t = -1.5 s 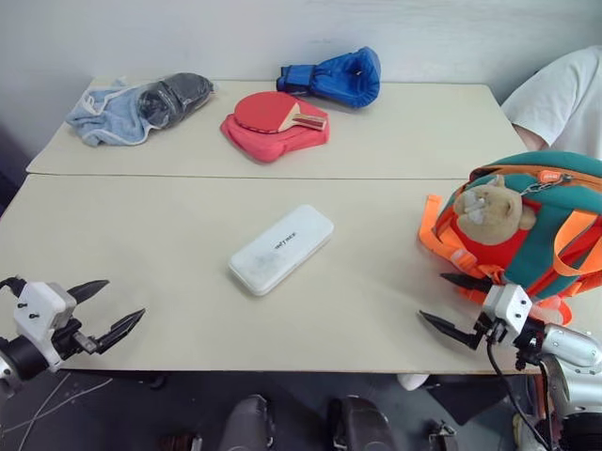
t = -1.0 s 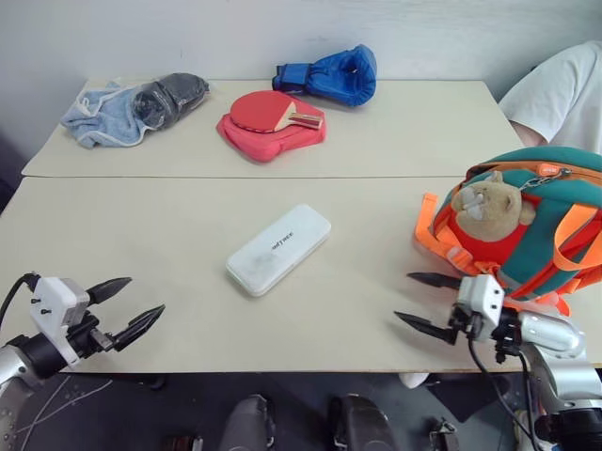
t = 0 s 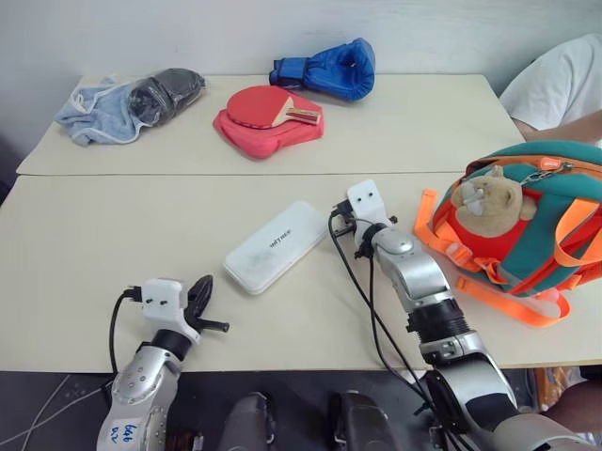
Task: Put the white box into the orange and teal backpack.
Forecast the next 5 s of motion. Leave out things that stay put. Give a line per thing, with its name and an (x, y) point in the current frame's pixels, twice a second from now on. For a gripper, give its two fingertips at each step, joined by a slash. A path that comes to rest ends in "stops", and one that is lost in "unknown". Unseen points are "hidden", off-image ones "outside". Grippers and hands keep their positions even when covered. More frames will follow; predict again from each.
white plastic box: (279, 249) (270, 267) (262, 285) (266, 291) (273, 294) (274, 295) (274, 295) (274, 288) (275, 277) (277, 265) (274, 260)
left gripper: (209, 275)/(213, 277) (204, 271)/(207, 273) (198, 266)/(202, 269) (194, 283)/(197, 286) (206, 282)/(208, 286) (212, 281)/(207, 288) (208, 285)/(194, 297) (228, 275)/(213, 288) (245, 271)/(232, 282) (262, 267)/(250, 275) (257, 273)/(248, 279)
right gripper: (333, 211)/(336, 209) (322, 230)/(324, 227) (311, 248)/(312, 245) (322, 271)/(323, 268) (333, 293)/(334, 291) (343, 303)/(344, 300) (351, 306)/(352, 303) (352, 302)/(354, 295) (356, 305)/(362, 289) (360, 307)/(369, 284) (469, 334)/(506, 307)

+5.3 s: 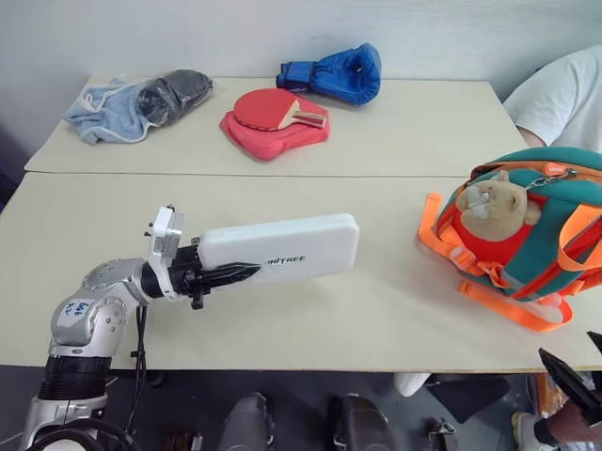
white plastic box: (278, 251) (278, 259) (218, 224) (161, 194) (83, 136) (130, 254) (108, 249) (162, 240) (215, 230) hidden hidden
orange and teal backpack: (532, 224) (532, 218) (406, 224) (301, 228) (291, 215) (294, 225) (290, 224) (306, 221) (321, 218) (325, 214) (329, 208)
tan plush keychain: (490, 209) (490, 197) (347, 237) (281, 284) (261, 271) (270, 306) (273, 301) (275, 290) (277, 278) (271, 269) (264, 256)
left gripper: (262, 267)/(252, 272) (262, 273)/(253, 278) (211, 239)/(204, 244) (160, 211)/(155, 216) (56, 175)/(56, 188) (122, 273)/(113, 269) (84, 271)/(77, 265) (140, 259)/(135, 245) (196, 248)/(193, 226) (225, 237)/(223, 213) (261, 224)/(259, 202)
right gripper: (539, 350)/(587, 332) (481, 259)/(503, 252) (389, 285)/(402, 271) (325, 298)/(329, 281) (309, 268)/(318, 254) (307, 270)/(315, 255) (303, 262)/(312, 248) (305, 265)/(314, 251) (308, 268)/(317, 253) (304, 266)/(314, 252) (301, 263)/(312, 248)

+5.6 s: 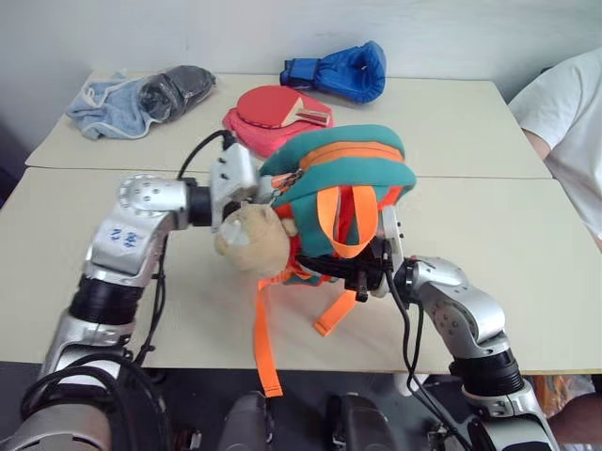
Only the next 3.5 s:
orange and teal backpack: (334, 200) (341, 197) (337, 195) (336, 192) (329, 192) (326, 190) (325, 189) (327, 194)
tan plush keychain: (255, 241) (264, 226) (261, 225) (270, 219) (239, 191) (226, 206) (220, 231) (218, 239)
left gripper: (303, 209)/(301, 188) (270, 218)/(269, 188) (211, 238)/(211, 195) (262, 244)/(248, 196) (232, 203)/(221, 180) (220, 215)/(208, 196) (217, 241)/(202, 220) (201, 257)/(184, 231)
right gripper: (296, 258)/(309, 244) (299, 251)/(312, 238) (304, 243)/(317, 232) (301, 242)/(315, 231) (300, 241)/(314, 229) (305, 240)/(326, 227) (311, 239)/(340, 225) (331, 261)/(362, 231)

